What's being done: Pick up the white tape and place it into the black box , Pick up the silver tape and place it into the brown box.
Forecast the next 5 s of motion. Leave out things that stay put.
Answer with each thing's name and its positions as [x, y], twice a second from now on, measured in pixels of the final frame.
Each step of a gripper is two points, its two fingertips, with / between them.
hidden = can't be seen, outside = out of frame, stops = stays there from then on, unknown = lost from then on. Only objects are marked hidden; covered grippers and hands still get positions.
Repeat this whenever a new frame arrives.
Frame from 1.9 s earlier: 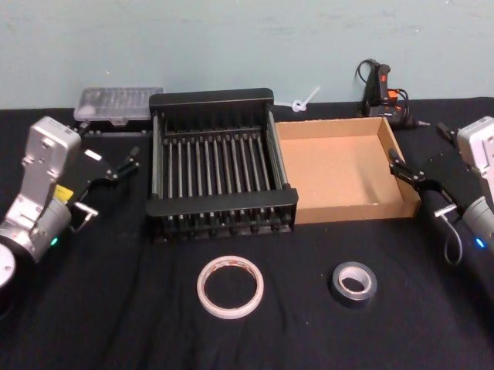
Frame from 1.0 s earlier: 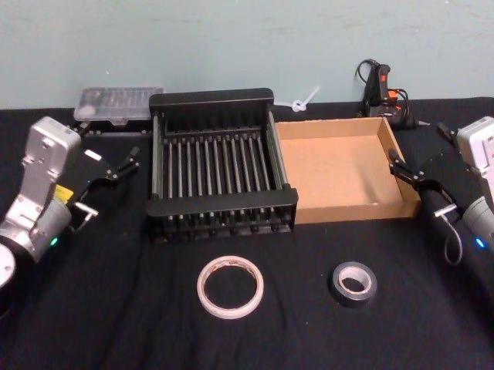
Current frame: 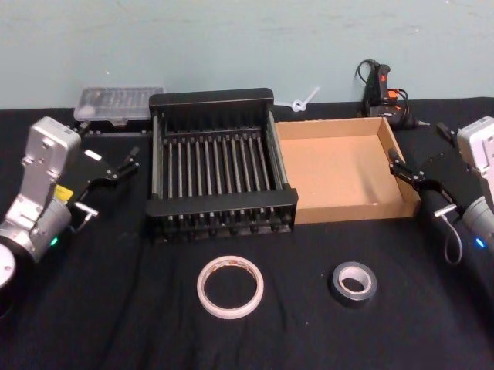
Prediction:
robot's right gripper: [392, 149]/[437, 127] [389, 152]/[434, 130] [381, 169]/[426, 148] [367, 212]/[409, 188] [355, 252]/[393, 224] [355, 267]/[391, 240] [353, 271]/[389, 244] [350, 273]/[385, 247] [347, 276]/[382, 249] [349, 274]/[380, 251] [358, 268]/[372, 257]

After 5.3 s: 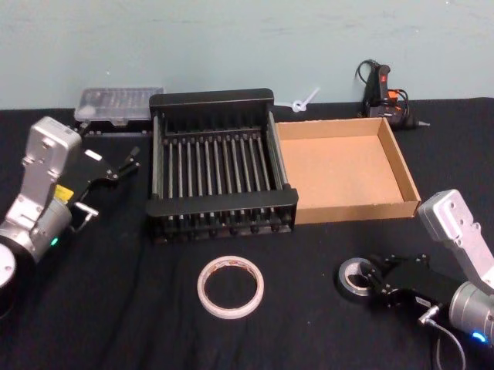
silver tape roll: [359, 280] [359, 274] [361, 240] [355, 205] [346, 171] [338, 137] [331, 136] [330, 152] stops
robot's right gripper: [363, 265]/[370, 260] [364, 261]/[370, 257] [366, 226]/[372, 222] [371, 172]/[377, 168] [364, 129]/[371, 125] [352, 118]/[359, 115] [341, 125]/[347, 123] [339, 126]/[348, 122] [329, 129]/[356, 117] [324, 131]/[362, 116] [326, 133]/[364, 118]

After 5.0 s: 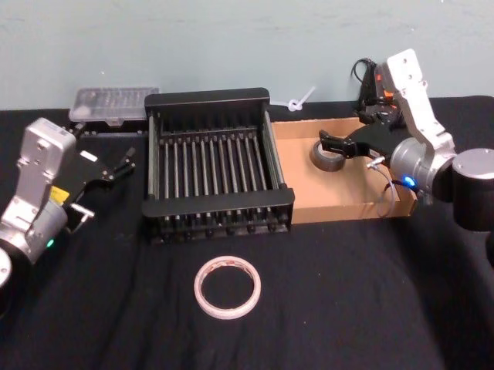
robot's right gripper: [326, 133]/[364, 118] [336, 146]/[373, 126] [340, 189]/[376, 161] [304, 244]/[334, 210] [264, 267]/[289, 228] [240, 270]/[262, 231] [229, 277]/[251, 237] [228, 281]/[250, 242] stops

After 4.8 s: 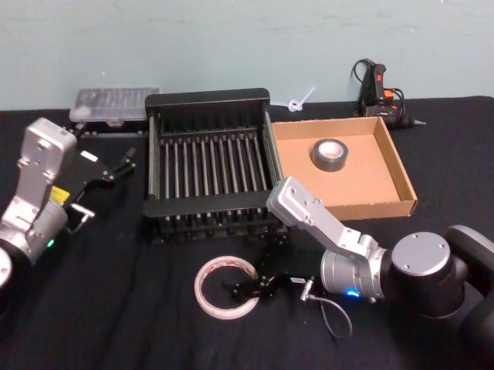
white tape roll: [229, 288] [229, 288] [230, 289] [233, 288] [233, 282] [245, 240] [255, 180] [248, 143] [237, 135] [230, 140] [230, 154]
robot's right gripper: [228, 280]/[251, 243] [230, 276]/[248, 246] [236, 267]/[243, 255] [240, 263]/[243, 259] [240, 254]/[243, 250] [253, 212]/[256, 208] [266, 155]/[269, 151] [265, 119]/[269, 116] [251, 115]/[255, 113] [246, 123]/[250, 121] [242, 124]/[252, 118]

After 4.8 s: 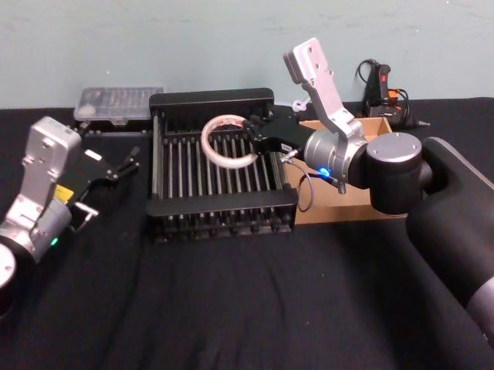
white tape roll: [230, 142] [231, 172] stops
robot's right gripper: [246, 123]/[251, 121] [236, 127]/[257, 116] [229, 131]/[264, 112] [229, 131]/[264, 112] [243, 117]/[279, 96] [309, 100]/[350, 84] [354, 111]/[399, 97] [357, 130]/[401, 114] [355, 135]/[398, 119] stops

